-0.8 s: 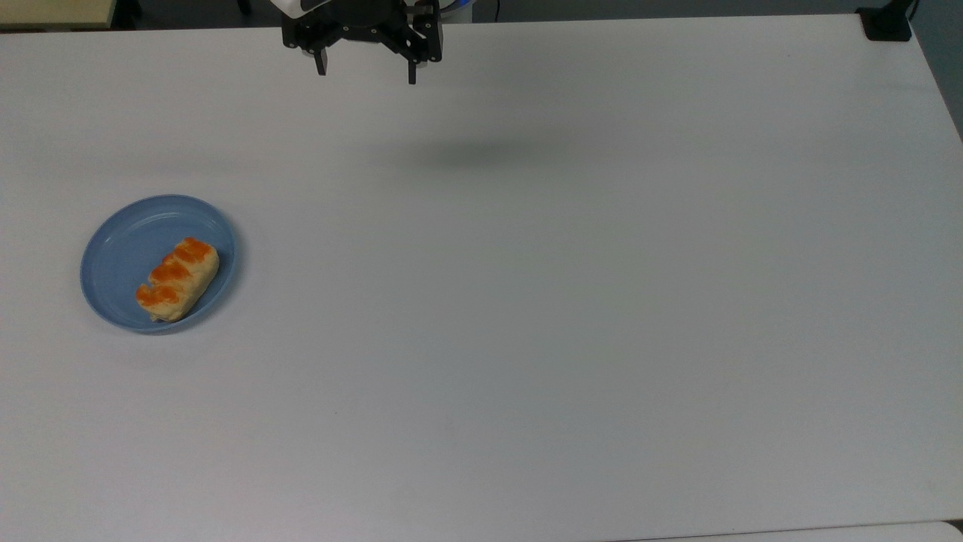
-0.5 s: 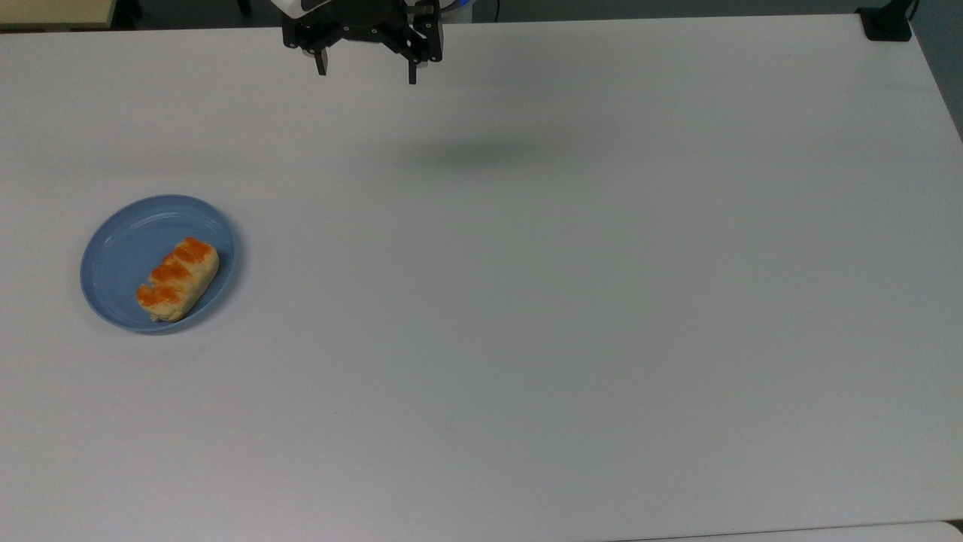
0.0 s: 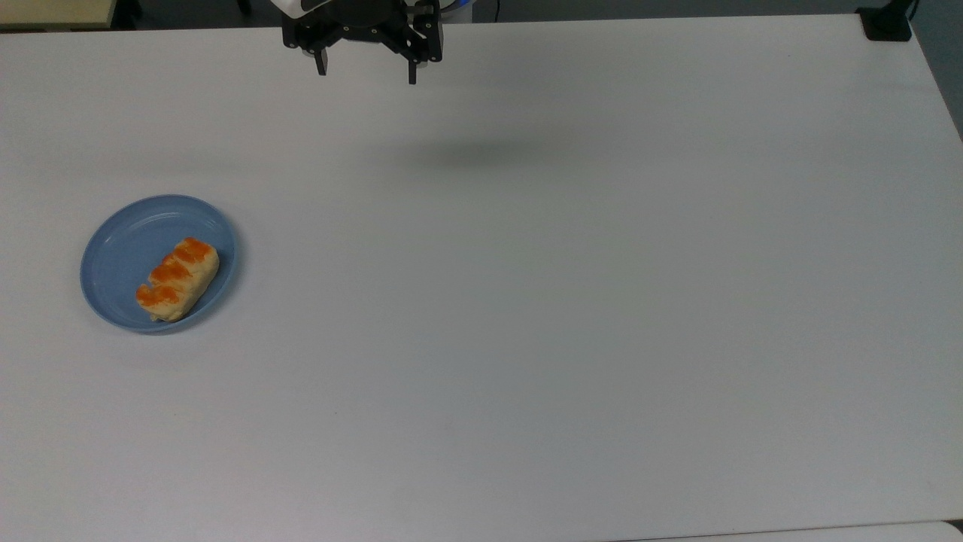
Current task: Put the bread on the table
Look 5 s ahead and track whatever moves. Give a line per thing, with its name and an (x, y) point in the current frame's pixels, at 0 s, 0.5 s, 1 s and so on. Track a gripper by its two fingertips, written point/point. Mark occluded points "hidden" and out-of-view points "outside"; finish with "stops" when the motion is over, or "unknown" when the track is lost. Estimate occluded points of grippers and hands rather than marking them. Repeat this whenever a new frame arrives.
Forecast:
bread roll with orange top: (178, 279) (178, 279) (178, 279) (178, 279) (178, 279) (168, 277) (167, 250) stops
gripper: (326, 68)/(408, 75) (322, 70)/(405, 78) (228, 123)/(309, 139) (141, 215)/(211, 239) (148, 261)/(206, 281) (156, 265)/(186, 276) (141, 211)/(164, 217) (138, 147)/(173, 152) (118, 183)/(167, 215) (140, 225)/(181, 262) (155, 249)/(179, 271)

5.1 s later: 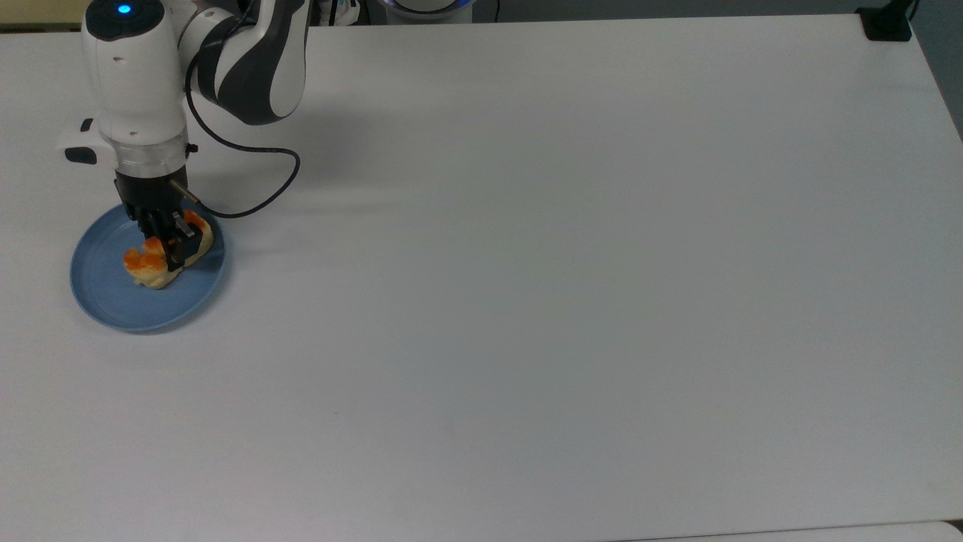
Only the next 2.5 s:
bread roll with orange top: (169, 250) (162, 210) (170, 156) (172, 123) stops
gripper: (157, 251)/(176, 269) (153, 222)/(168, 230) (171, 151)/(181, 153) (170, 129)/(185, 130) (137, 117)/(200, 120) (248, 90)/(324, 99)

